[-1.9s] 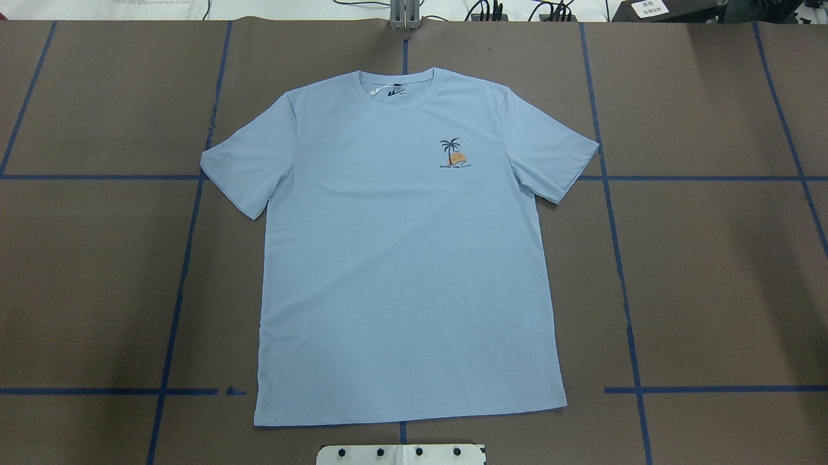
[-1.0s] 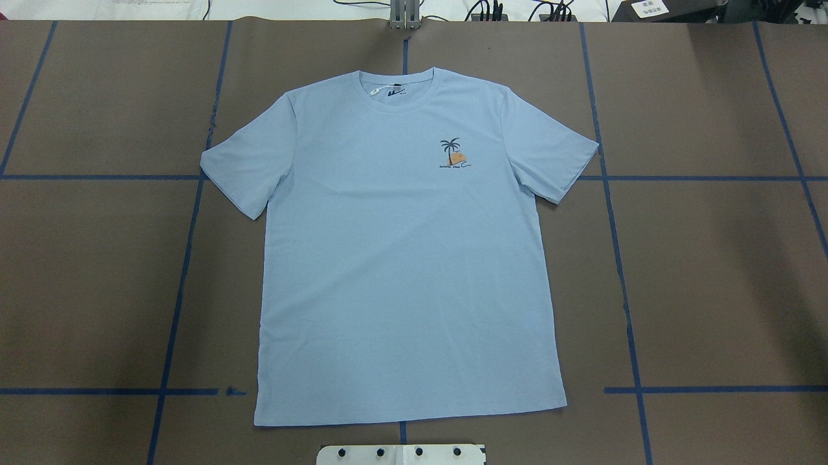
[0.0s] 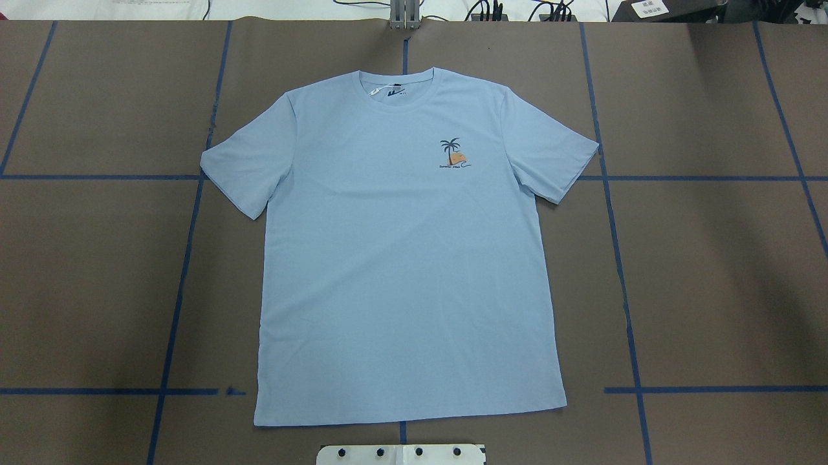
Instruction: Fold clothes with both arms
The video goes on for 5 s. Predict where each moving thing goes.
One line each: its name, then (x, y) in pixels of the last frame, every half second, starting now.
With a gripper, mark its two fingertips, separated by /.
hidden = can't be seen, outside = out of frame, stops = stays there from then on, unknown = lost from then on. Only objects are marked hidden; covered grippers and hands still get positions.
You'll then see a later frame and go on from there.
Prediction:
robot's right gripper: outside (775, 96)/(822, 82) (631, 92)/(672, 89) (563, 125)/(597, 124) (570, 139)/(600, 138) (578, 144)/(603, 143) (587, 142)/(587, 142) (561, 126)/(562, 126) (493, 128)/(494, 128) (461, 146)/(463, 147) (444, 130)/(483, 131)

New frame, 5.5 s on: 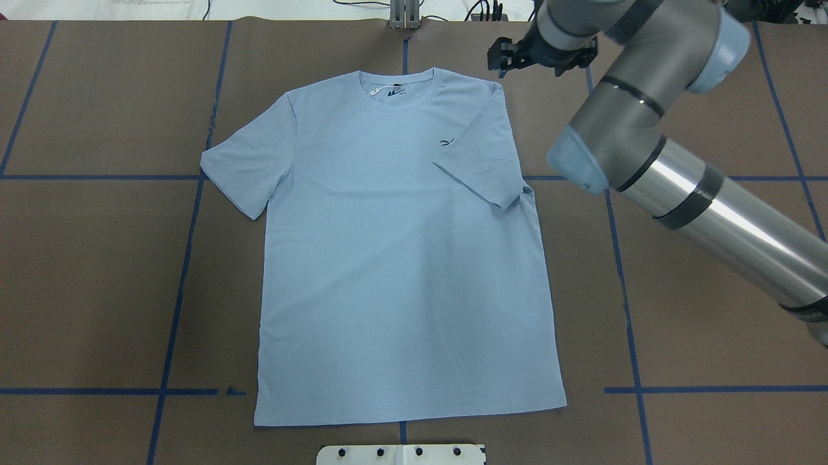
robot's left gripper: outside (103, 95)/(134, 95) (182, 126)/(209, 125) (193, 142)/(218, 141) (204, 156)/(226, 156) (216, 160)/(222, 160) (243, 145)/(244, 145) (300, 148)/(301, 148) (319, 146)/(320, 146) (312, 145)/(336, 142) (280, 159)/(326, 158)
robot's right gripper: (505, 72)/(557, 71) (649, 20)/(699, 12) (692, 13)/(741, 6) (695, 14)/(744, 8) (698, 18)/(747, 11) (699, 20)/(748, 13) (701, 22)/(750, 16) (701, 24)/(750, 18) (701, 27)/(750, 21) (685, 47)/(733, 42) (631, 117)/(683, 117)

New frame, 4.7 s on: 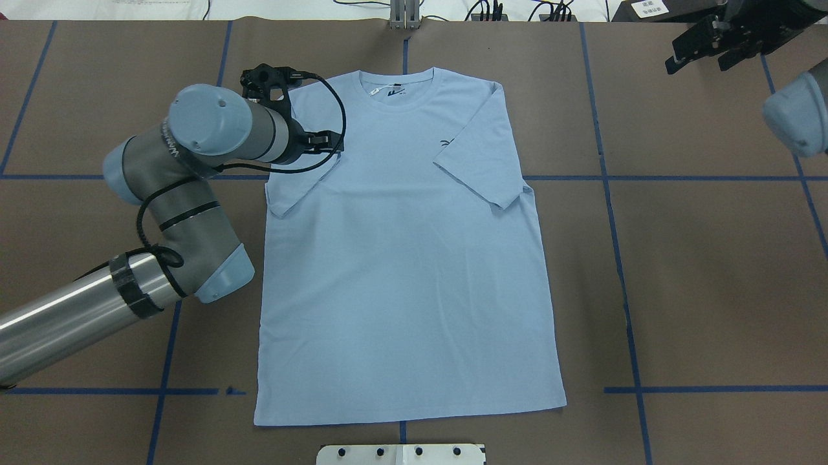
robot's left gripper: (295, 150)/(336, 148) (271, 180)/(317, 180) (241, 269)/(288, 266) (259, 371)/(294, 362) (256, 413)/(291, 403) (248, 415)/(284, 406) (255, 419)/(284, 412) (264, 419)/(280, 415) (273, 416)/(273, 416) (279, 410)/(279, 410) (281, 399)/(281, 398)
robot's right gripper: (667, 71)/(716, 68) (589, 167)/(641, 173) (553, 279)/(603, 296) (540, 321)/(589, 339) (538, 325)/(587, 343) (536, 327)/(586, 345) (536, 328)/(586, 346) (536, 329)/(585, 347) (535, 335)/(583, 353) (546, 358)/(580, 374) (558, 384)/(590, 398)

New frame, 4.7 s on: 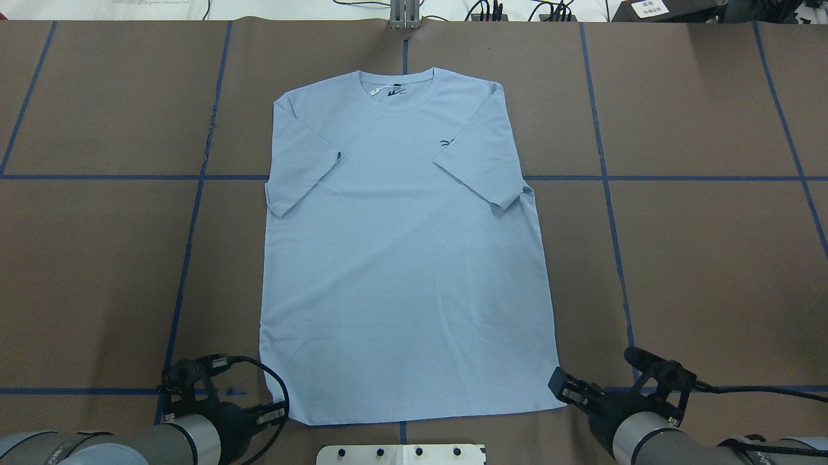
light blue t-shirt: (405, 252) (405, 252) (405, 252) (405, 252) (405, 252) (401, 260) (396, 271) (393, 224) (393, 193) (393, 189) (392, 185)
robot's left gripper: (281, 405)/(281, 405) (280, 396)/(281, 395) (281, 394)/(281, 394) (281, 394)/(281, 394) (281, 394)/(281, 394) (267, 404)/(268, 404) (245, 374)/(246, 374) (242, 235)/(243, 235) (250, 155)/(251, 155) (270, 123)/(270, 123) (265, 118)/(266, 118)
robot's right gripper: (556, 373)/(589, 387) (558, 390)/(587, 402) (551, 397)/(575, 407) (548, 398)/(564, 404) (559, 395)/(559, 396) (564, 392)/(565, 392) (557, 342)/(558, 343) (544, 225)/(545, 225) (519, 138)/(520, 139) (509, 106)/(509, 106) (515, 114)/(516, 114)

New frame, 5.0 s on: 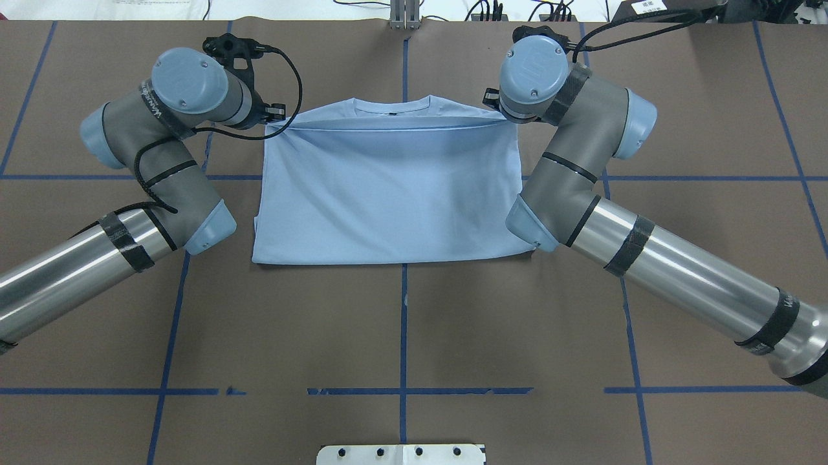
light blue t-shirt: (392, 185) (392, 184) (392, 183) (392, 183) (392, 183) (392, 183) (392, 183) (362, 176) (332, 168) (318, 160) (312, 153)
robot's left gripper: (265, 118)/(266, 118) (268, 117)/(268, 117) (248, 117)/(278, 123) (225, 175)/(269, 184) (245, 231)/(280, 236) (257, 244)/(280, 247) (264, 247)/(275, 248) (245, 231)/(245, 231) (186, 141)/(187, 141) (190, 69)/(190, 69) (184, 54)/(201, 60)
robot's right gripper: (516, 114)/(517, 115) (515, 116)/(517, 117) (489, 109)/(527, 117) (481, 106)/(526, 114) (481, 106)/(526, 114) (481, 106)/(526, 114) (481, 107)/(526, 114) (481, 107)/(526, 114) (481, 107)/(526, 114) (478, 105)/(523, 113) (458, 105)/(503, 117)

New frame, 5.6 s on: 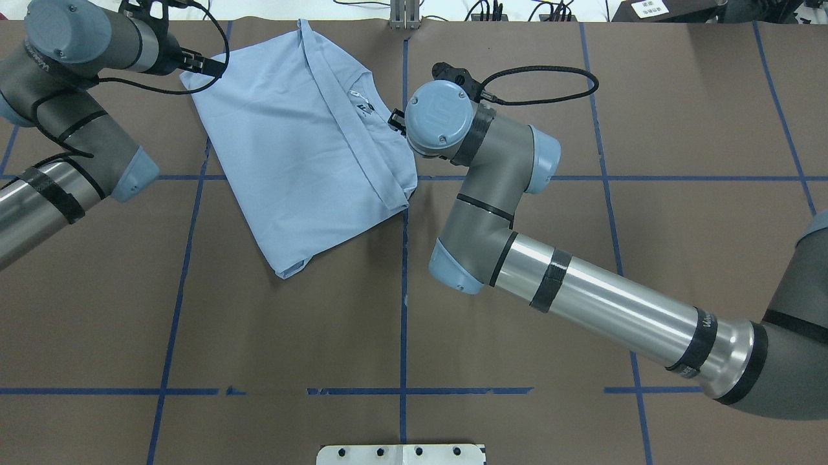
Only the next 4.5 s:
light blue t-shirt: (304, 143) (304, 143) (304, 143) (304, 144) (319, 161) (368, 215) (395, 252) stops
robot's left gripper: (177, 53)/(220, 69) (180, 58)/(223, 73) (178, 61)/(221, 76) (178, 62)/(221, 77) (180, 66)/(223, 80) (187, 70)/(229, 84) (191, 70)/(233, 84) (198, 73)/(239, 87) stops
robot's right gripper: (409, 136)/(441, 154) (402, 173)/(423, 185) (403, 182)/(418, 191) (412, 192)/(413, 192) (426, 201)/(428, 201) (468, 285)/(469, 286) (480, 342)/(487, 345) (464, 351)/(506, 356) (443, 365)/(493, 358) (441, 370)/(482, 359)

